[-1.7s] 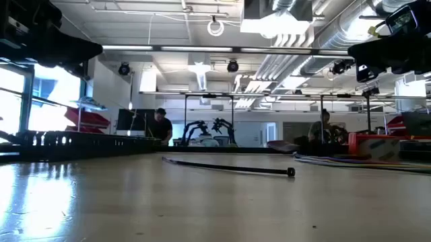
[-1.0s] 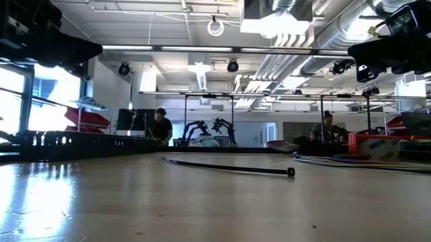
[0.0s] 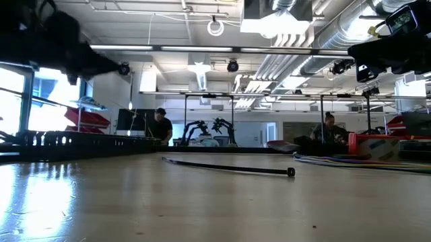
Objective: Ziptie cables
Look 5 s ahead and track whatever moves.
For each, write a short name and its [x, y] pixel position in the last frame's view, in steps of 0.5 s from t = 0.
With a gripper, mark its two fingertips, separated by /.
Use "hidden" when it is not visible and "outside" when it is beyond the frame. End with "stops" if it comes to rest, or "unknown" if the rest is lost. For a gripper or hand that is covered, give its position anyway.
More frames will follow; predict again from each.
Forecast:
black slotted cable duct: [91, 145] [92, 145] [93, 145] [92, 145] [161, 124] [191, 133] [200, 145] stops
robot's left gripper: [122, 70]/[122, 70] [133, 113]/[140, 113] [131, 142]/[139, 142] [135, 150]/[137, 150] [192, 113]/[192, 113] [216, 149]/[216, 149] [214, 141]/[215, 142] [215, 93]/[216, 91] [198, 64]/[198, 55] [183, 38]/[183, 22] [177, 48]/[177, 36]
robot's right gripper: [351, 51]/[350, 52] [351, 51]/[350, 52] [351, 51]/[350, 52] [351, 51]/[350, 51] [351, 51]/[350, 51] [351, 51]/[350, 51] [351, 50]/[350, 51] [351, 51]/[350, 52] [351, 51]/[350, 51] [349, 48]/[348, 49] outside

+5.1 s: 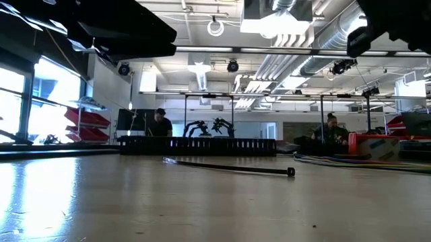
bundle of multicolored cables: [367, 164] [367, 164] [367, 164] [361, 161] [354, 158] [328, 142] [297, 124] [286, 119] [272, 119] [262, 120] [233, 86]
robot's left gripper: [177, 49]/[178, 37] [175, 49]/[176, 34] [167, 44]/[166, 27] [164, 44]/[161, 26] [164, 43]/[161, 25] [181, 1]/outside outside outside/[263, 4] [243, 4]/[260, 11] outside/[257, 5] [226, 18]/[240, 26]
robot's right gripper: outside [273, 92]/[274, 93] [294, 137]/[289, 135] [297, 157]/[289, 155] [297, 159]/[296, 159] [273, 76]/[273, 76] [261, 19]/[261, 19] [259, 15]/[259, 15] [260, 10]/[260, 10] [262, 12]/[262, 12] outside

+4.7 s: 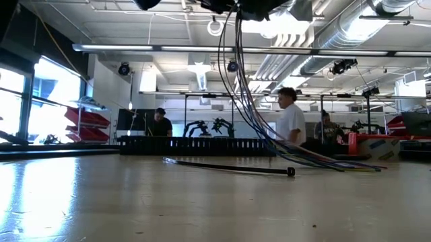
bundle of multicolored cables: [261, 121] [215, 62] [168, 3] [125, 17] [178, 95] [160, 101] [135, 97] [148, 112] [162, 119] [177, 126] [187, 129]
robot's left gripper: [238, 10]/[257, 15] [222, 18]/[231, 26] [184, 2]/[190, 6] outside [136, 23]/[141, 22] [135, 32]/[139, 31] outside outside [121, 30]/[124, 21] [185, 9]/outside [205, 10]/[218, 5]
robot's right gripper: [262, 11]/[262, 11] outside outside [296, 10]/[296, 10] [296, 35]/[296, 35] [278, 47]/[278, 47] outside [203, 36]/[203, 36] [199, 41]/[199, 41] [227, 27]/[227, 27] [225, 28]/[225, 28]

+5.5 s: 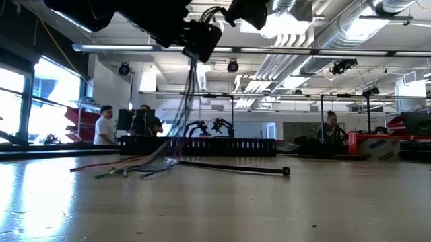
bundle of multicolored cables: [178, 118] [158, 81] [152, 91] [178, 132] [179, 138] [170, 127] [153, 100] [142, 93] [133, 92] [125, 91] [130, 126]
black zip tie: [225, 167] [225, 167] [225, 167] [242, 169] [244, 169] [236, 169] stops
robot's left gripper: [191, 44]/[206, 51] [164, 60]/[180, 67] [154, 68]/[168, 70] [176, 73]/[187, 72] [211, 41]/[229, 40] [191, 50]/[210, 57] [184, 58]/[193, 63] [184, 51]/[185, 51] [183, 52]/[183, 52] [109, 135]/[109, 135] [75, 162]/[75, 162]
robot's right gripper: [227, 16]/[227, 16] [251, 35]/[251, 35] [261, 56]/[261, 56] [249, 53]/[249, 53] [233, 47]/[233, 47] [235, 37]/[235, 37] [244, 8]/[244, 8] outside [274, 19]/[274, 19] [264, 71]/[264, 71] [279, 135]/[279, 135]

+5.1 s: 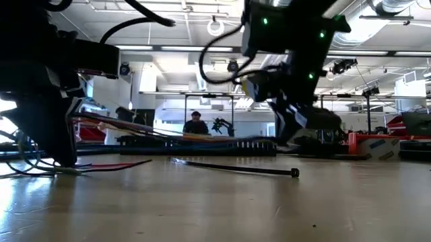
bundle of multicolored cables: [131, 133] [135, 160] stops
black zip tie: [234, 169] [217, 169] [217, 169] [217, 169] [217, 169] [203, 158] [193, 162] [191, 164] [191, 165] [191, 164] [190, 161]
robot's left gripper: [71, 163]/[70, 165] [40, 131]/[32, 136] [11, 78]/[5, 80] [117, 104]/[117, 105] [150, 92]/[149, 91] [172, 96]/[172, 94] [193, 125]/[196, 131] [196, 145]/[196, 154] [184, 150]/[183, 159] [185, 149]/[184, 158] [185, 146]/[184, 155]
robot's right gripper: [281, 144]/[281, 144] [293, 161]/[285, 154] [280, 127]/[274, 124] [263, 155]/[255, 150] [257, 189]/[255, 184] [235, 129]/[235, 128] [212, 118]/[212, 118] [224, 130]/[224, 129] [221, 174]/[214, 155] [211, 160]/[209, 147] [206, 146]/[206, 143]

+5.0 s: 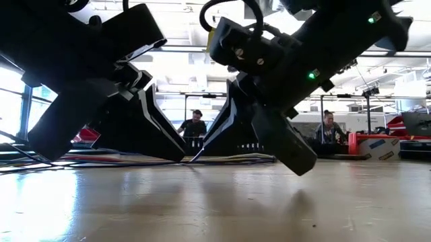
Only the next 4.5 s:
black zip tie: [190, 161] [187, 159] [185, 159] [183, 159] [178, 159] [174, 158] [173, 156] [175, 154] [189, 136] [192, 135]
robot's left gripper: [185, 146]/[184, 155] [186, 133]/[188, 143] [197, 143]/[198, 152] [201, 147]/[201, 149] [198, 131]/[198, 131] [165, 145]/[165, 145] [163, 153]/[163, 153] [169, 141]/[169, 141] [183, 115]/[183, 115] [183, 123]/[183, 123]
robot's right gripper: [206, 146]/[206, 143] [203, 139]/[203, 139] [202, 134]/[202, 134] [201, 115]/[201, 115] [214, 97]/[214, 97] [191, 107]/[194, 104] [179, 146]/[188, 149] [179, 159]/[181, 159] [175, 158]/[175, 158] [175, 159]/[175, 159]

